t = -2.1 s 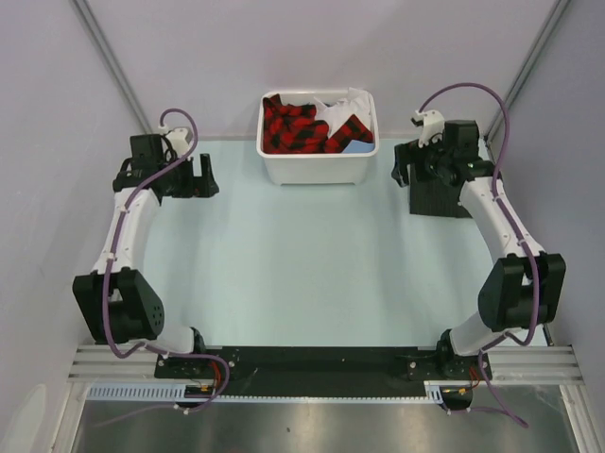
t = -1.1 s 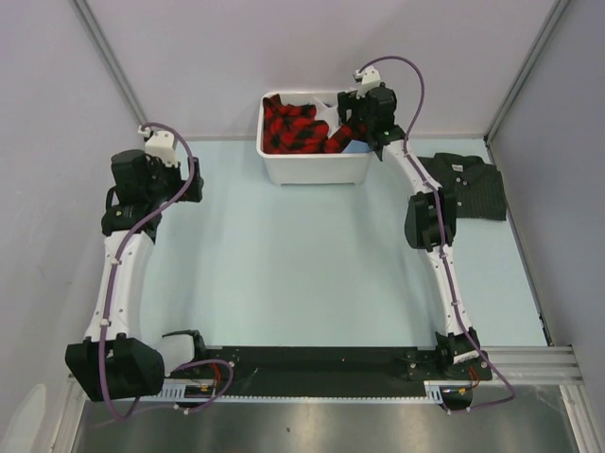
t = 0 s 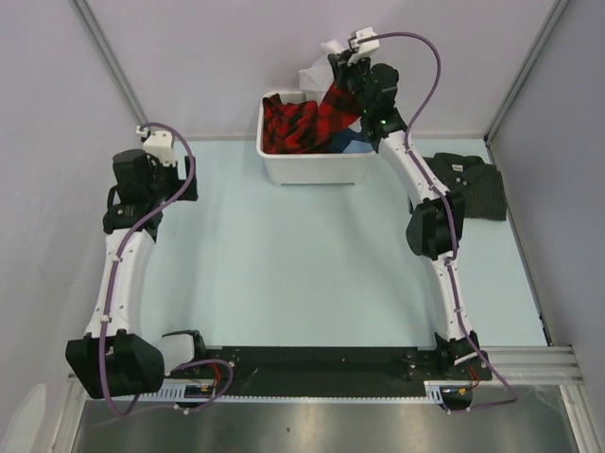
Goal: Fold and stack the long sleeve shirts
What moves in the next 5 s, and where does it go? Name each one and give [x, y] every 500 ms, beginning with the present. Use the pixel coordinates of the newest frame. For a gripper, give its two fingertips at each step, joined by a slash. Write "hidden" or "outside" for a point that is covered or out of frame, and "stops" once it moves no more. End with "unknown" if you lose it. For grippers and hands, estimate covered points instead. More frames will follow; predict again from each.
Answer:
white long sleeve shirt: [331, 85] [335, 106] [335, 106] [336, 106] [340, 101] [344, 98] [347, 98] [346, 98] stops
robot's left gripper: [160, 177]/[195, 180] [159, 182]/[194, 184] [160, 183]/[195, 185] [159, 185]/[195, 187] [160, 186]/[195, 188] [160, 188]/[195, 190] [165, 188]/[200, 192] [253, 128]/[276, 146] [320, 94]/[334, 111] [311, 101]/[311, 101] [302, 119]/[302, 119]
robot's right gripper: [331, 57]/[331, 57] [343, 115]/[359, 106] [333, 97]/[358, 79] [339, 115]/[358, 101] [342, 85]/[346, 83] [345, 71]/[346, 71] [360, 45]/[363, 44] [345, 56]/[347, 56] [344, 60]/[346, 60] [343, 63]/[345, 62] [338, 73]/[340, 72]

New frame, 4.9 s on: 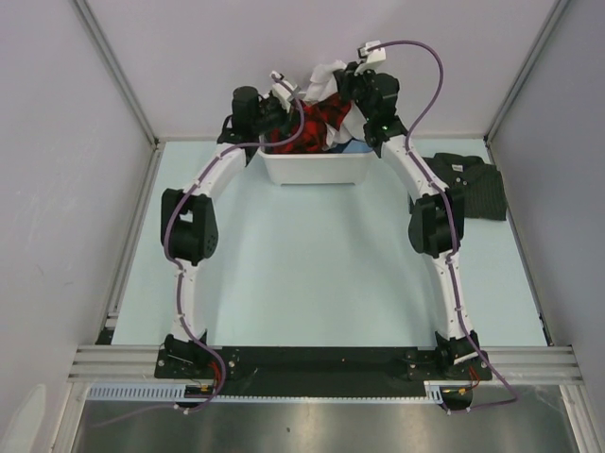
white long sleeve shirt: [338, 102] [352, 99] [353, 93] [363, 68] [339, 122] [317, 276] [316, 276] [316, 276] [310, 263] [333, 279] [342, 281]
robot's left gripper: [304, 113]/[304, 113] [277, 133]/[277, 133] [255, 102]/[277, 118] [224, 78]/[253, 88] [190, 119]/[218, 128] [212, 206]/[233, 224] [231, 260]/[245, 280] [236, 278]/[236, 278] [256, 185]/[256, 185] [301, 202]/[301, 202] [329, 189]/[329, 189]
robot's right gripper: [338, 70]/[340, 70] [361, 63]/[366, 63] [366, 54]/[367, 53] outside [343, 23]/[343, 23] [390, 226]/[416, 214] [374, 253]/[391, 240] [375, 262]/[375, 262] [331, 273]/[331, 273] [353, 263]/[365, 241] [345, 236]/[360, 221]

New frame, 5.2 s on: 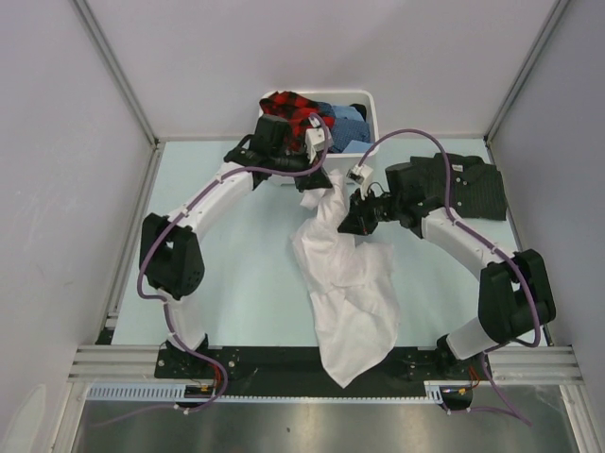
white long sleeve shirt: [346, 281] [358, 277] [369, 271] [362, 249] [333, 227] [310, 247] [307, 245] [308, 248] stops
robot's left gripper: [333, 185]/[333, 185] [292, 234]/[301, 259] [317, 276]/[324, 289] [296, 238]/[296, 238] [259, 203]/[259, 203] [309, 257]/[307, 283] [357, 290]/[350, 314] [356, 300]/[356, 300] [315, 216]/[318, 225] [363, 293]/[353, 322] [356, 320]/[356, 320]
robot's right gripper: [339, 229]/[339, 228] [396, 207]/[396, 207] [435, 212]/[435, 212] [428, 194]/[428, 194] [426, 208]/[426, 208] [408, 207]/[408, 207] [410, 206]/[410, 206] [415, 213]/[415, 213] [422, 235]/[422, 235] [416, 235]/[416, 235] [416, 237]/[416, 237]

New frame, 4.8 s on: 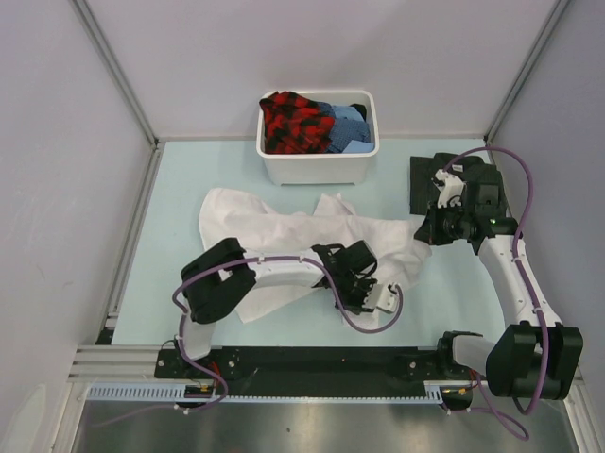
white long sleeve shirt: [308, 252] [306, 250] [305, 249] [304, 249] [313, 256] [322, 276] [319, 283] [314, 288] stops
robot's left gripper: [361, 309]/[359, 314] [363, 230]/[363, 230] [283, 236]/[292, 253] [252, 310]/[249, 334] [246, 308]/[246, 308] [228, 302]/[227, 304] [228, 278]/[229, 315] [240, 214]/[260, 232] [227, 193]/[248, 202] [235, 197]/[250, 209] [239, 202]/[244, 209]
robot's right gripper: [416, 236]/[416, 236] [419, 242]/[419, 242] [419, 246]/[419, 246] [420, 248]/[420, 248] [432, 264]/[432, 264] [433, 295]/[440, 280] [414, 267]/[434, 248] [370, 213]/[388, 210] [360, 212]/[367, 211] [356, 211]/[370, 209] [362, 210]/[362, 210]

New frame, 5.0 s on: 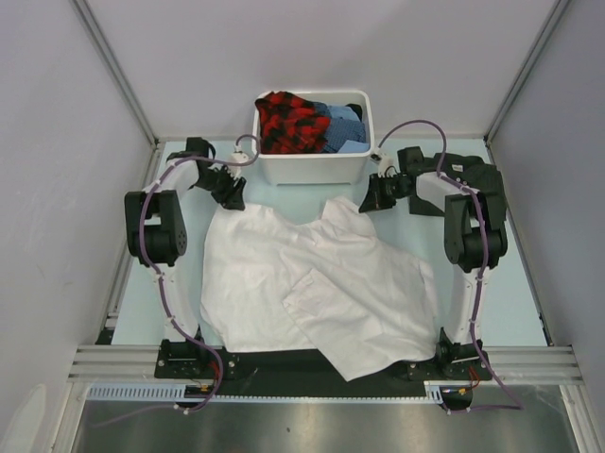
white long sleeve shirt: [314, 288] [317, 281] [318, 274] [320, 268] [320, 265] [320, 268] [321, 273] [323, 286] stops
robot's left gripper: [239, 201]/[245, 208] [238, 201]/[238, 201] [232, 193]/[232, 193] [233, 198]/[233, 198] [234, 195]/[234, 195] [234, 197]/[234, 197] [230, 205]/[230, 205] [223, 245]/[223, 261] [223, 215]/[233, 237] [222, 203]/[236, 222] [221, 199]/[235, 219]
robot's right gripper: [360, 211]/[361, 211] [385, 185]/[385, 185] [413, 157]/[413, 157] [398, 159]/[398, 159] [419, 127]/[419, 127] [412, 151]/[412, 151] [419, 174]/[419, 174] [395, 270]/[406, 252] [405, 214]/[424, 207] [393, 206]/[409, 204] [391, 211]/[391, 211]

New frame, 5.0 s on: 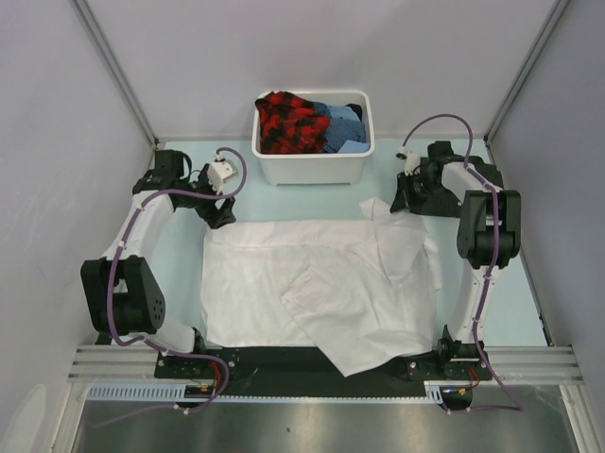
robot's left gripper: [221, 199]/[235, 219] [223, 195]/[237, 216] [230, 215]/[242, 241] [226, 217]/[246, 237] [220, 225]/[243, 243] [254, 233]/[265, 263] [306, 244]/[306, 280] [315, 272]/[315, 272] [322, 320]/[322, 320] [344, 306]/[344, 306] [331, 307]/[331, 307]
robot's right gripper: [392, 211]/[392, 211] [371, 238]/[372, 237] [372, 274]/[379, 256] [341, 303]/[348, 281] [338, 295]/[341, 287] [332, 269]/[332, 269] [328, 271]/[328, 271] [319, 284]/[317, 266] [354, 244]/[366, 227] [374, 242]/[384, 235] [385, 261]/[392, 256]

